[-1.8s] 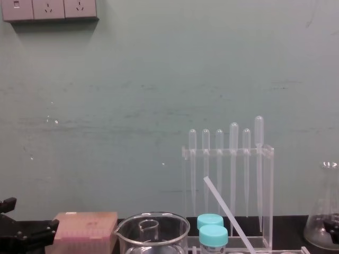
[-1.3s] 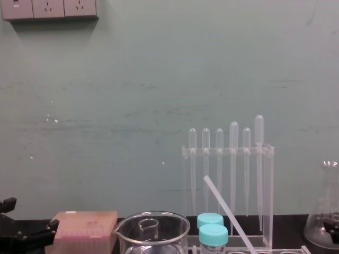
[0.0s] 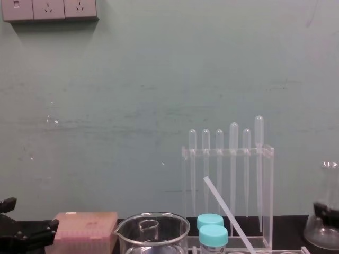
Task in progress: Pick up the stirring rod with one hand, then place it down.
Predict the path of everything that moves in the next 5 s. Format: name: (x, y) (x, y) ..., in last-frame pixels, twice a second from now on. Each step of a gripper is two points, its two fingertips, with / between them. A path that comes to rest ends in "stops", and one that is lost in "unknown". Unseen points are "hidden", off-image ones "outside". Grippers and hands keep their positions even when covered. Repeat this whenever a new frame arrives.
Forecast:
white translucent stirring rod: (244, 238) (244, 238) (244, 238) (244, 238) (244, 238) (244, 238) (245, 237) (247, 229) (250, 215) (253, 201) (263, 154)
right black gripper: (316, 209)/(338, 195) (258, 182)/(285, 171) (213, 182)/(241, 170) (196, 193)/(223, 178) (192, 199)/(219, 183) (191, 201)/(218, 185) (197, 198)/(212, 188) (205, 186)/(215, 179) (215, 168)/(223, 162) (225, 150)/(230, 146) (239, 102)/(245, 98)

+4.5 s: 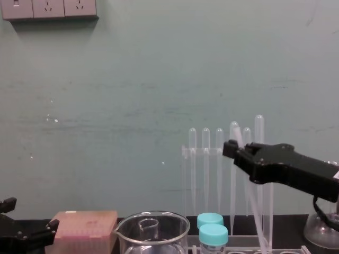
white translucent stirring rod: (253, 201) (263, 154) (271, 117) (272, 121) (273, 126) (272, 128) (271, 131) (271, 134) (271, 136) (271, 139) (267, 144)
right black gripper: (225, 150)/(230, 146) (239, 102)/(245, 98) (251, 64)/(257, 61) (251, 68)/(257, 65) (251, 72)/(257, 69) (250, 75)/(256, 71) (248, 77)/(254, 74) (248, 80)/(254, 77) (247, 83)/(253, 80) (246, 86)/(252, 83) (245, 90)/(251, 86)

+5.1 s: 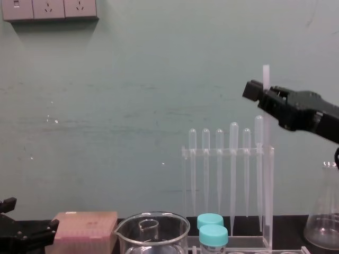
white translucent stirring rod: (266, 144) (261, 176) (253, 186) (255, 200) (256, 212) (257, 222) (257, 226) (252, 230) (253, 228) (255, 228) (256, 229)
right black gripper: (245, 91)/(251, 86) (237, 124)/(243, 119) (229, 133)/(234, 128) (230, 148)/(234, 143) (231, 161)/(235, 155) (231, 170)/(236, 165) (230, 175)/(236, 170) (227, 176)/(236, 168) (220, 179)/(239, 165) (231, 183)/(259, 167) (282, 185)/(304, 172)

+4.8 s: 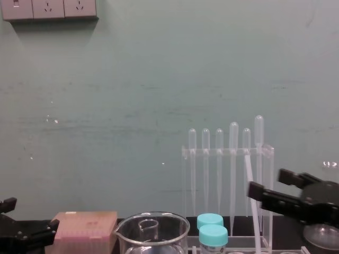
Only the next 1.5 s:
right black gripper: (249, 190)/(280, 176) (330, 177)/(338, 167) outside outside

